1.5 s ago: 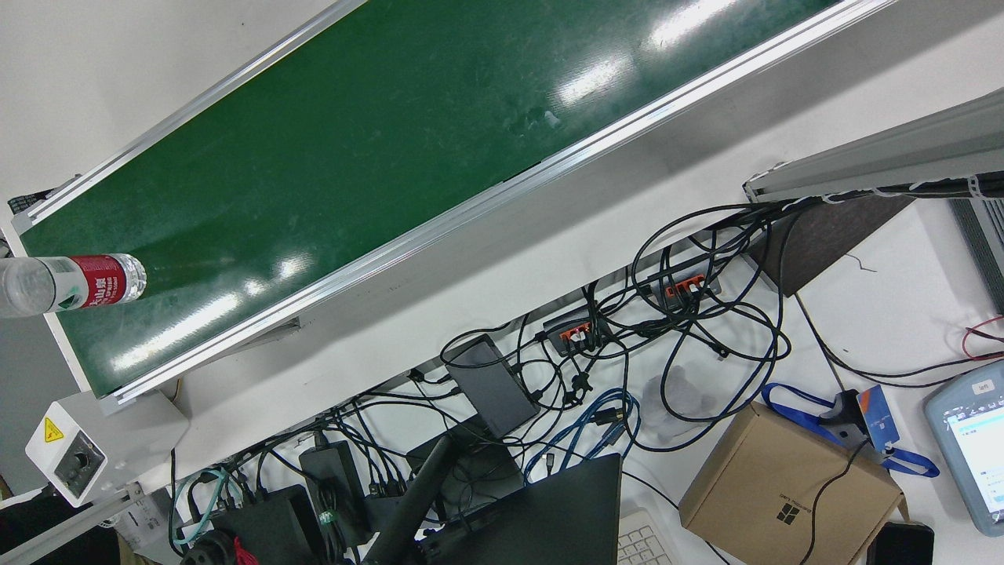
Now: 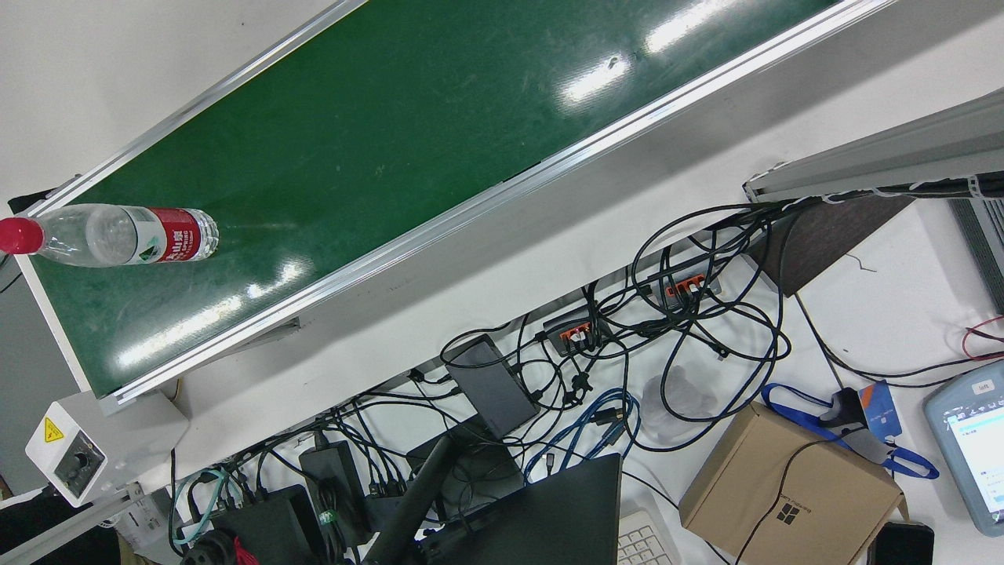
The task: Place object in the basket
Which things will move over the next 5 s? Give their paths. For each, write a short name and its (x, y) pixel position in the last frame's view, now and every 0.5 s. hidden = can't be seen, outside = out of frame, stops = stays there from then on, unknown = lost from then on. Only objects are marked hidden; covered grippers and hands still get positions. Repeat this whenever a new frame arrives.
clear water bottle with red cap: (113, 235) (133, 222) (153, 210) (174, 196) (205, 177) (235, 158) (264, 140) (286, 126) (307, 112) (330, 98) (354, 83)

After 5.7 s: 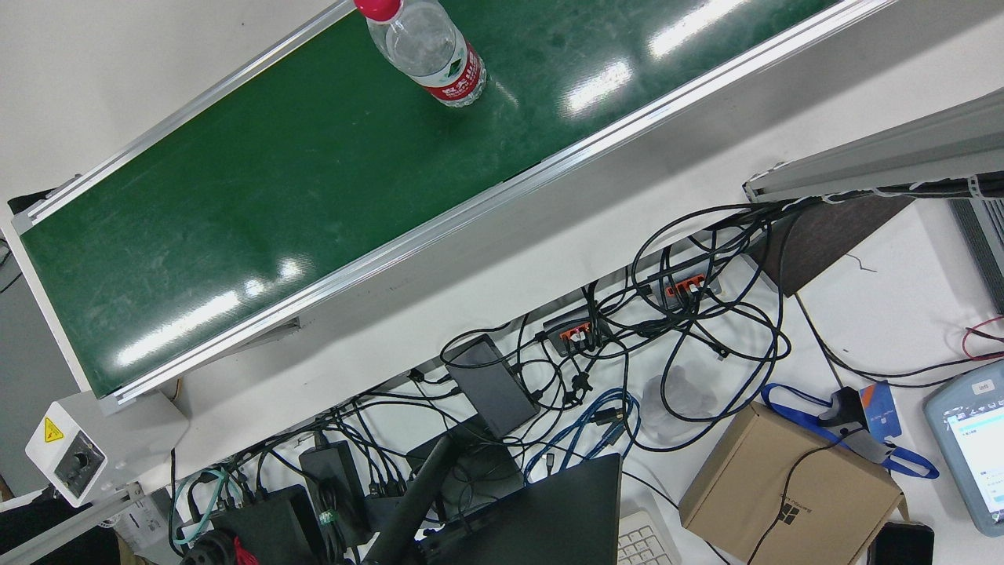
clear water bottle with red cap: (424, 44) (456, 32) (488, 19) (521, 8) (556, 5) (592, 3) (612, 2) hidden hidden hidden hidden

